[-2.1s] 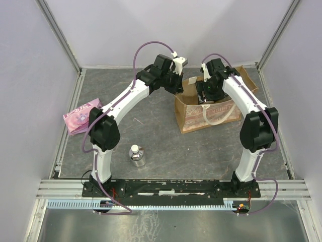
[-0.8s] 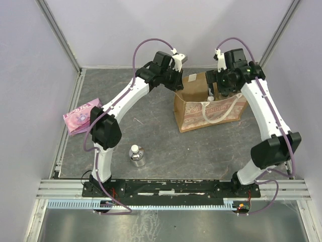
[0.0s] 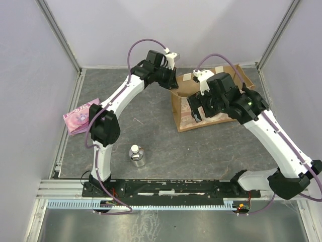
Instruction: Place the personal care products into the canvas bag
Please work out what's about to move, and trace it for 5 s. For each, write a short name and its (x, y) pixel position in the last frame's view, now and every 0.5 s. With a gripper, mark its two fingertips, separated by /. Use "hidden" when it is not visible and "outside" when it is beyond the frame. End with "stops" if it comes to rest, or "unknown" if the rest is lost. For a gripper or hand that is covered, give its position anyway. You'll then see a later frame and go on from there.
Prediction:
clear bottle with white cap: (137, 156) (137, 156) (137, 156) (137, 156) (137, 156) (137, 156) (136, 157) (135, 158) (142, 150) (162, 126) (187, 108)
robot's left gripper: (176, 86)/(177, 87) (171, 81)/(182, 86) (168, 70)/(179, 73) (142, 59)/(155, 60) (133, 63)/(147, 65) (132, 67)/(147, 70) (130, 69)/(145, 72) (130, 69)/(145, 72) (130, 69)/(145, 72) (137, 71)/(150, 75) (156, 76)/(166, 80)
robot's right gripper: (192, 115)/(209, 105) (170, 139)/(182, 123) (158, 150)/(166, 132) (147, 154)/(152, 137) (140, 162)/(143, 145) (137, 165)/(141, 148) (135, 165)/(139, 149) (135, 166)/(138, 150) (140, 160)/(145, 146) (158, 132)/(169, 120) (185, 109)/(201, 99)

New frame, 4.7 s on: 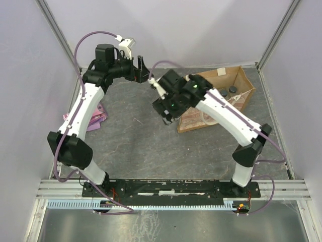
clear bottle with white cap: (171, 115) (196, 104) (207, 96) (204, 91) (196, 99) (192, 102) hidden hidden (190, 110) stops
robot's left gripper: (141, 72)/(153, 76) (167, 78)/(176, 82) (181, 80)/(187, 84) (182, 84)/(183, 84) (183, 82)/(184, 82) (183, 83)/(183, 84) (182, 84)/(182, 85) (181, 86)/(181, 86) (180, 83)/(181, 84) (180, 83)/(182, 84) (172, 75)/(184, 80)
robot's right gripper: (165, 123)/(178, 112) (193, 101)/(210, 94) (203, 91)/(220, 85) (196, 84)/(211, 78) (186, 97)/(200, 94) (184, 99)/(197, 96) (182, 109)/(195, 105) (182, 110)/(195, 106) (180, 99)/(196, 94) (194, 80)/(213, 75) (218, 78)/(238, 76)

